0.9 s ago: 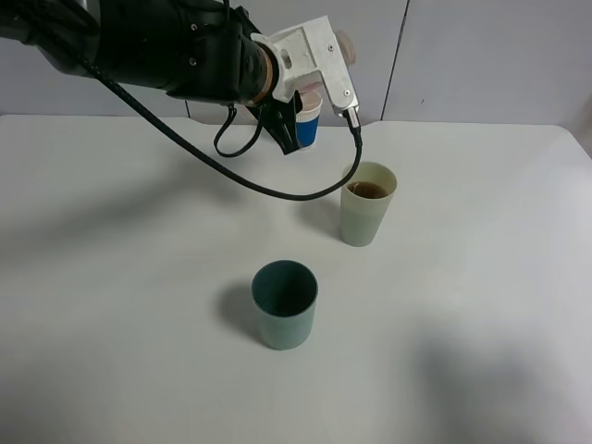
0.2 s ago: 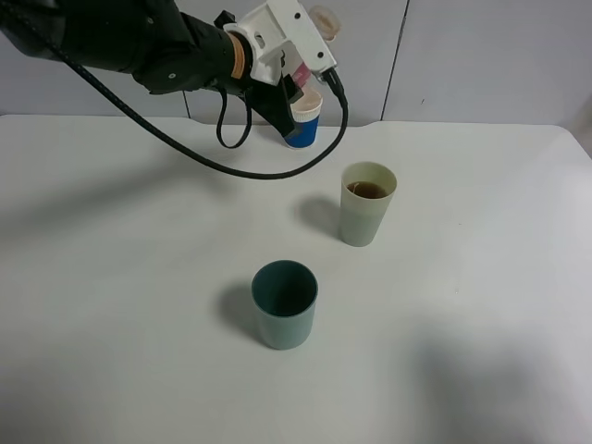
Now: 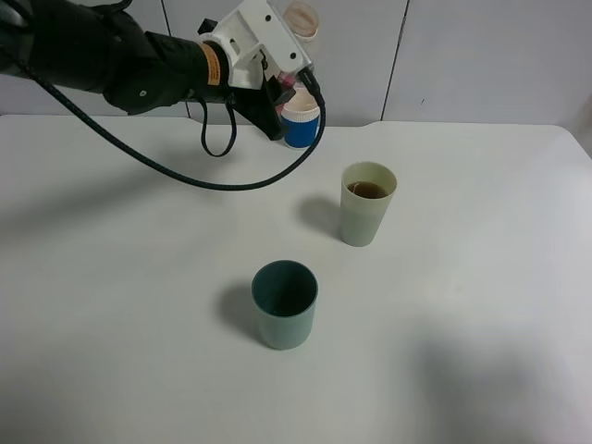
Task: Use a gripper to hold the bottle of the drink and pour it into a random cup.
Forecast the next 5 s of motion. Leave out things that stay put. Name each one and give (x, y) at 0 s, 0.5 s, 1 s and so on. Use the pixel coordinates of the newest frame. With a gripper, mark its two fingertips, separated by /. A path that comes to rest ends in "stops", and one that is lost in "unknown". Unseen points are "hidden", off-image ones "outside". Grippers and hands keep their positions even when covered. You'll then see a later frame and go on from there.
clear bottle with pink label: (281, 63) (230, 81) (216, 105) (220, 126) (222, 136) (223, 146) (225, 155) (225, 159) stops
gripper: (295, 90)/(262, 55) (252, 106)/(213, 88) (240, 127)/(200, 111) (244, 144)/(204, 130) (246, 153)/(205, 140) (247, 162)/(207, 149) (248, 170)/(208, 157) (249, 173)/(209, 160) (251, 174)/(208, 161) (255, 169)/(205, 157) (258, 156)/(201, 148)

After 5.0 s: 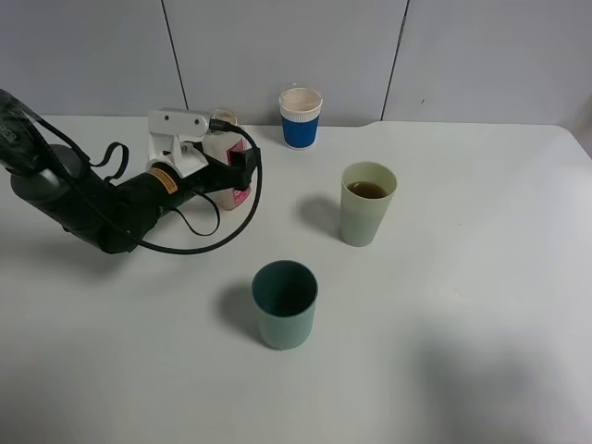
gripper: (258, 154)/(201, 146) (243, 98)/(180, 94) (212, 50)/(146, 48) (155, 12)/(94, 10) outside outside outside outside outside outside outside

